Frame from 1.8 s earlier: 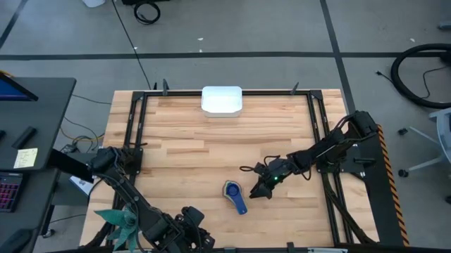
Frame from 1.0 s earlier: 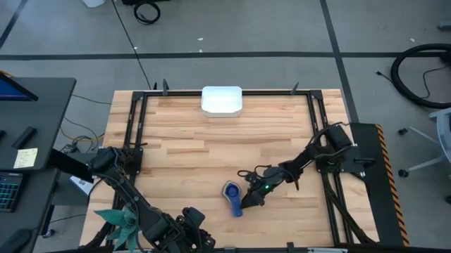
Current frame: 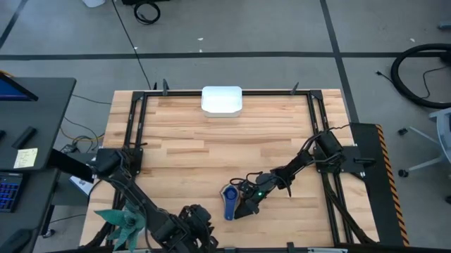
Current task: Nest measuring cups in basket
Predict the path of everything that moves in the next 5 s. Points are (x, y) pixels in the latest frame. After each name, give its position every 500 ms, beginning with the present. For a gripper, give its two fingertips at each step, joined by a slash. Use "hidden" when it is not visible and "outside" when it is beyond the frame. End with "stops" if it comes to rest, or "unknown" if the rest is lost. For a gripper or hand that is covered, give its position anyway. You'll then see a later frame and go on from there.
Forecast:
robot's left gripper: (211, 225)/(214, 228) (213, 215)/(216, 218) (221, 215)/(224, 218) stops
robot's right gripper: (236, 219)/(236, 216) (235, 218)/(235, 215) (235, 218)/(235, 214) (234, 217)/(234, 214) (237, 221)/(236, 217) (236, 220)/(235, 216) (242, 227)/(239, 222) (245, 229)/(240, 223) (240, 223)/(236, 216) (237, 219)/(234, 213) (241, 223)/(237, 216)

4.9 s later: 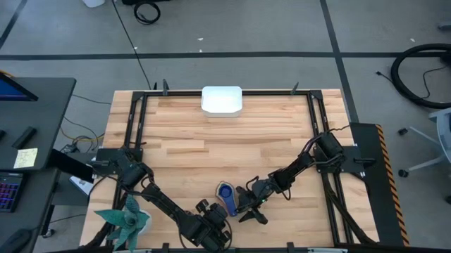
stack of nested measuring cups with blue top: (226, 197) (226, 197) (226, 197) (226, 197) (226, 197) (226, 197) (228, 195) (227, 192) (226, 190) stops
robot's left gripper: (221, 214)/(224, 217) (221, 214)/(224, 218) (221, 214)/(223, 218) (221, 214)/(223, 218) (219, 209)/(221, 213) (220, 206)/(222, 209) (224, 201)/(227, 205) (225, 201)/(228, 205) (225, 201)/(228, 205) (226, 201)/(228, 205) (227, 197)/(230, 201)
robot's right gripper: (240, 222)/(236, 215) (244, 225)/(240, 218) (257, 222)/(254, 217) (249, 213)/(249, 212) (247, 216)/(248, 211) (240, 213)/(242, 210) (238, 211)/(240, 208) (237, 209)/(240, 205) (236, 204)/(239, 200) (233, 201)/(235, 198) (227, 204)/(229, 203)

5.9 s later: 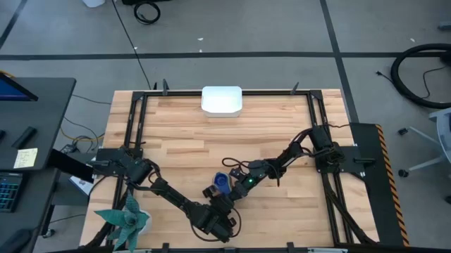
stack of nested measuring cups with blue top: (222, 186) (221, 179) (221, 167) (220, 135) (222, 103) (224, 83) (222, 77) (219, 71) (221, 67) (224, 76) (221, 88)
robot's left gripper: (226, 198)/(228, 202) (215, 209)/(217, 213) (195, 193)/(199, 196) (192, 187)/(196, 190) (191, 174)/(194, 176) (182, 157)/(183, 157) (181, 137)/(181, 137) stops
robot's right gripper: (225, 202)/(225, 202) (224, 198)/(224, 197) (222, 186)/(223, 185) (226, 156)/(227, 155) (217, 116)/(218, 115) (225, 100)/(225, 100) (219, 97)/(219, 97) (213, 87)/(212, 88) (223, 79)/(222, 80) (226, 88)/(226, 88) (223, 102)/(224, 102)

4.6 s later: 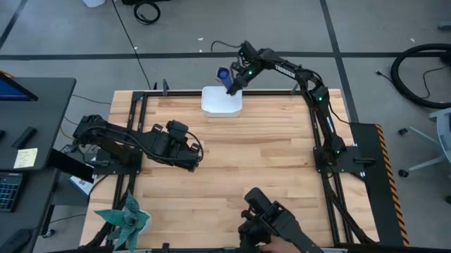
stack of nested measuring cups with blue top: (225, 78) (221, 90) (215, 101) (214, 105) (215, 106) (216, 106) (213, 108) (209, 111) (205, 113) (217, 111) (229, 109)
robot's left gripper: (182, 134)/(183, 134) (183, 134)/(183, 134) (180, 135)/(180, 135) (179, 136)/(179, 136) (179, 136)/(179, 137) (179, 138)/(179, 138) (179, 141)/(180, 141) stops
robot's right gripper: (226, 92)/(227, 92) (222, 103)/(223, 104) (220, 115)/(221, 116) (211, 126)/(213, 127) (220, 118)/(222, 117) (217, 123)/(220, 122) (207, 123)/(209, 123) (207, 121)/(210, 122) (203, 127)/(206, 128) (216, 126)/(218, 126) (235, 127)/(236, 127)

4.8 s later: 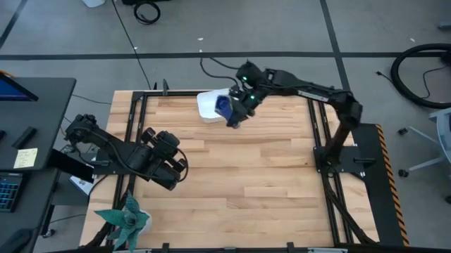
stack of nested measuring cups with blue top: (225, 109) (234, 110) (229, 109) (221, 108) stops
robot's left gripper: (176, 142)/(177, 142) (176, 142)/(177, 142) (176, 143)/(176, 143) (176, 142)/(176, 142) (176, 140)/(176, 140) (176, 140)/(176, 140) (176, 140)/(176, 140) (177, 141)/(177, 141) (184, 134)/(184, 134) (204, 119)/(204, 119) (205, 111)/(206, 111)
robot's right gripper: (227, 126)/(228, 126) (234, 118)/(234, 120) (218, 118)/(218, 120) (212, 113)/(212, 116) (209, 112)/(209, 114) (210, 116)/(211, 118) stops

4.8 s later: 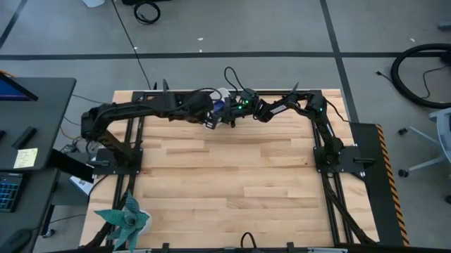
robot's left gripper: (206, 116)/(206, 116) (206, 105)/(209, 107) (212, 109)/(216, 112) (210, 106)/(214, 108) (208, 102)/(212, 104) (216, 100)/(219, 102) (216, 104)/(219, 106) (217, 107)/(219, 109) (214, 108)/(217, 110) (216, 110)/(218, 112) (218, 113)/(220, 114)

